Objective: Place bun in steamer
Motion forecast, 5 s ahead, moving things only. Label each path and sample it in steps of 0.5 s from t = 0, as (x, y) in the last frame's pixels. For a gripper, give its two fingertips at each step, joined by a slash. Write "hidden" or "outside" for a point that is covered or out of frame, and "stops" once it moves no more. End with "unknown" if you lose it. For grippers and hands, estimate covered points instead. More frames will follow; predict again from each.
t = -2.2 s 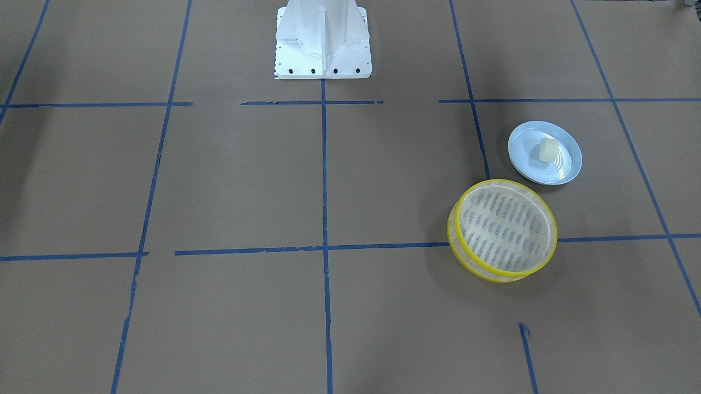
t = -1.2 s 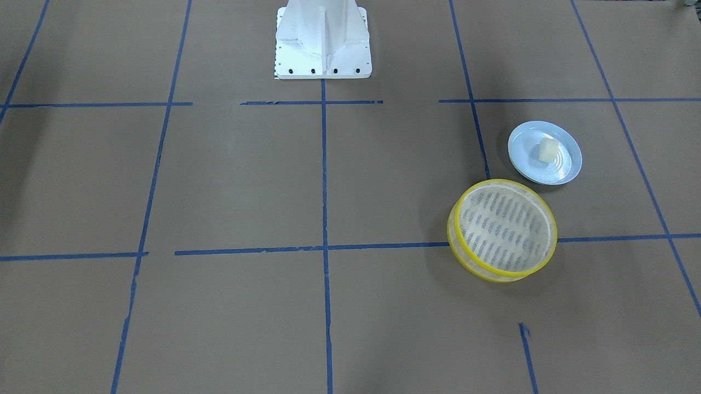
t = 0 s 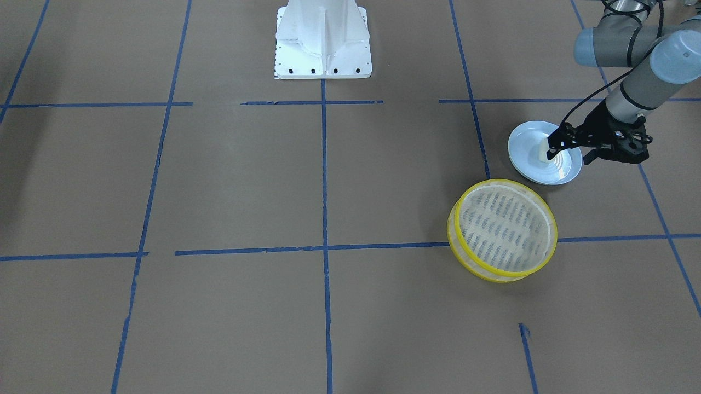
white bun: (548, 150) (548, 150) (548, 150) (548, 150) (548, 150) (546, 151) (542, 149) (542, 164) (541, 203) (528, 221) (518, 232)
robot's left gripper: (585, 162)/(550, 157) (566, 159)/(533, 155) (567, 153)/(534, 149) (563, 152)/(532, 148) (558, 155)/(529, 151) (548, 155)/(531, 152) (544, 153)/(533, 152) (544, 160)/(532, 158) (544, 214)/(530, 213) (527, 235)/(514, 235) (516, 231)/(503, 232)

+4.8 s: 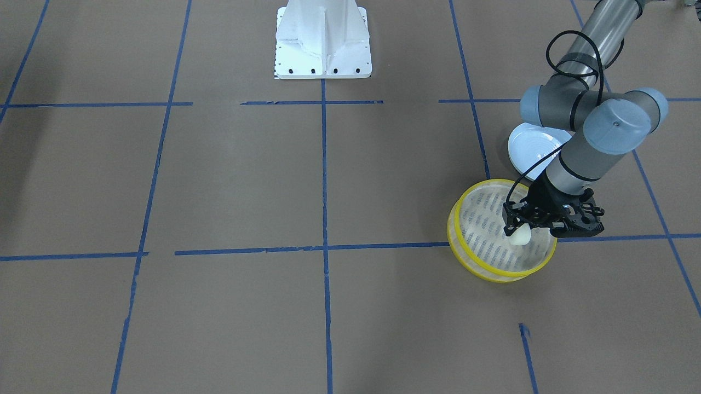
white bun: (520, 233) (514, 230) (507, 228) (503, 226) stops
robot's left gripper: (521, 233)/(508, 233) (508, 227)/(495, 227) (509, 225)/(493, 226) (511, 224)/(491, 225) (533, 219)/(499, 220) (666, 208)/(622, 204) outside outside outside outside outside

